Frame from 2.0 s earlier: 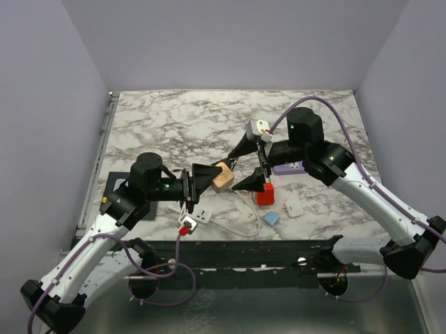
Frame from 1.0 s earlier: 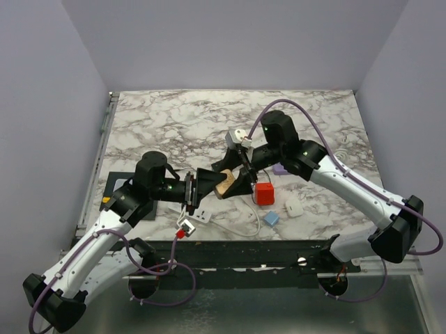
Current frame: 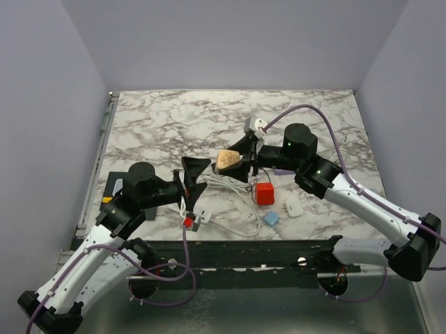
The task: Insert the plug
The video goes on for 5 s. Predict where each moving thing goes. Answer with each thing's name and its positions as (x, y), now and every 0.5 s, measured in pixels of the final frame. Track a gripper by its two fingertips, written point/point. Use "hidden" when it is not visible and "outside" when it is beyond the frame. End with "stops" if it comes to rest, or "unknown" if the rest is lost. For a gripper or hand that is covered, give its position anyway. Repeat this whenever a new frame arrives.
tan cube plug: (227, 161) (223, 144) (219, 132) (218, 135) (218, 141) (232, 137) (254, 131) (258, 134) (261, 136) (266, 136) (268, 138)
white power strip: (190, 210) (190, 210) (190, 210) (190, 210) (190, 210) (190, 210) (190, 210) (190, 210) (191, 209) (197, 203) (201, 199)
robot's left gripper: (211, 162)/(208, 184) (205, 134)/(218, 163) (213, 126)/(224, 145) (214, 127)/(223, 145) (216, 133)/(222, 150) (217, 137)/(223, 155) (217, 157)/(215, 184) (207, 193)/(194, 215) (203, 202)/(194, 223) (200, 197)/(203, 214) (204, 194)/(214, 208)
robot's right gripper: (220, 170)/(224, 152) (212, 136)/(221, 127) (209, 135)/(217, 127) (210, 136)/(226, 125) (212, 145)/(227, 133) (210, 150)/(221, 141) (249, 134)/(263, 130) (254, 140)/(269, 136) (255, 140)/(269, 137) (260, 138)/(275, 135) (264, 138)/(279, 136)

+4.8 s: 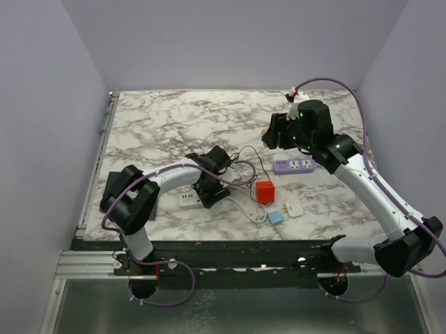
tan cube plug: (269, 136) (266, 141) (256, 167) (247, 192) (243, 185) (238, 176) (231, 164) (225, 154) (235, 167) (225, 180) (215, 193)
red cube socket: (265, 192) (266, 189) (267, 190) (267, 191) (268, 187) (270, 183) stops
black power adapter: hidden hidden hidden (222, 165) (220, 162) (219, 159) (215, 151) (212, 143) stops
robot's left gripper: (203, 195)/(210, 208) (208, 191)/(221, 209) (208, 157)/(222, 176) (184, 145)/(200, 161) (174, 156)/(189, 174) (176, 164)/(188, 183) (178, 168)/(190, 186) (177, 181)/(188, 198) (178, 167)/(192, 185) (169, 144)/(189, 159) (164, 147)/(185, 157)
robot's right gripper: (264, 138)/(279, 135) (260, 144)/(275, 141) (243, 167)/(257, 163) (238, 194)/(252, 190) (236, 197)/(249, 193) (232, 179)/(246, 174) (224, 160)/(237, 154) (220, 154)/(232, 148) (225, 169)/(239, 163) (212, 188)/(225, 182) (206, 197)/(219, 190)

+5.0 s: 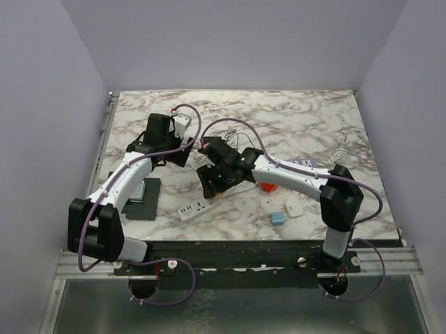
white power strip: (200, 206) (200, 206) (200, 206) (200, 206) (200, 206) (200, 206) (200, 206) (200, 206) (203, 208) (207, 213) (217, 213)

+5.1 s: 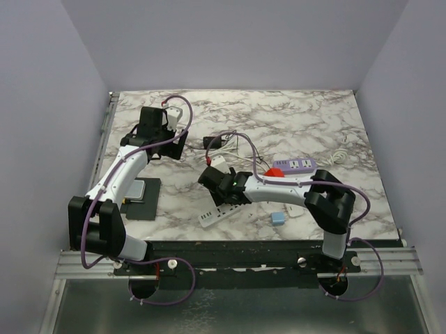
tan cube plug: hidden hidden hidden hidden hidden hidden (244, 134) (240, 135) (238, 137) (234, 138) (230, 137)
white power strip: (220, 214) (224, 215) (224, 215) (223, 213) (222, 210) (217, 204) (212, 198) stops
robot's left gripper: (158, 144)/(180, 152) (169, 134)/(190, 144) (189, 163)/(202, 184) (223, 198)/(229, 221) (221, 195)/(229, 215) (210, 181)/(221, 203) (222, 138)/(245, 153) (224, 135)/(246, 150) (233, 144)/(235, 146) (228, 145)/(231, 149) (219, 143)/(222, 147)
robot's right gripper: (220, 196)/(233, 189) (209, 162)/(224, 158) (227, 145)/(243, 145) (266, 153)/(282, 155) (271, 151)/(287, 153) (259, 149)/(274, 150) (236, 136)/(248, 138) (224, 133)/(234, 135) (225, 133)/(234, 135) (225, 142)/(233, 142) (229, 150)/(240, 148)

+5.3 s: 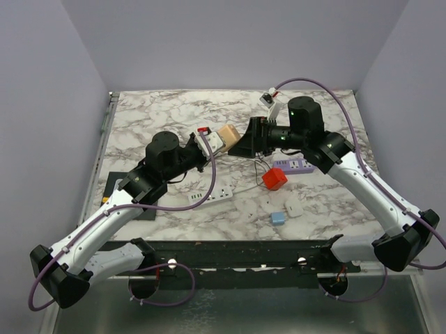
tan cube plug: (228, 137) (229, 142) (231, 147) (240, 156) (249, 166) (238, 179) (229, 186) (225, 190) stops
robot's left gripper: (220, 143)/(222, 147) (224, 151)/(226, 155) (224, 152)/(226, 157) (214, 139)/(229, 164) (181, 137)/(202, 150) (156, 132)/(179, 138) (150, 136)/(174, 140) stops
robot's right gripper: (229, 151)/(242, 149) (228, 152)/(238, 147) (226, 149)/(233, 147) (230, 151)/(239, 150) (243, 164)/(254, 161) (226, 183)/(240, 179) (218, 188)/(233, 183) stops

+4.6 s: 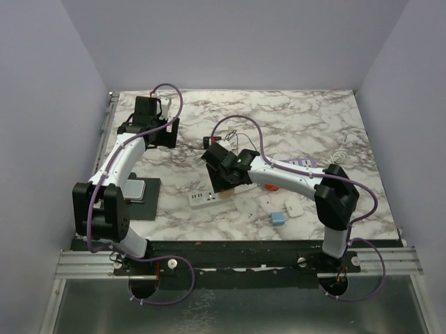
tan cube plug: (225, 189) (225, 190) (224, 190) (224, 187) (224, 190) (224, 201) (222, 199) (228, 214) (229, 212) (221, 185) (233, 192)
robot's right gripper: (218, 188)/(232, 183) (217, 190)/(231, 184) (218, 189)/(232, 184) (217, 179)/(231, 174) (219, 197)/(228, 186) (221, 204)/(227, 192) (215, 200)/(226, 191) (226, 222)/(226, 206) (227, 219)/(226, 203) (215, 183)/(229, 178) (228, 190)/(243, 187)

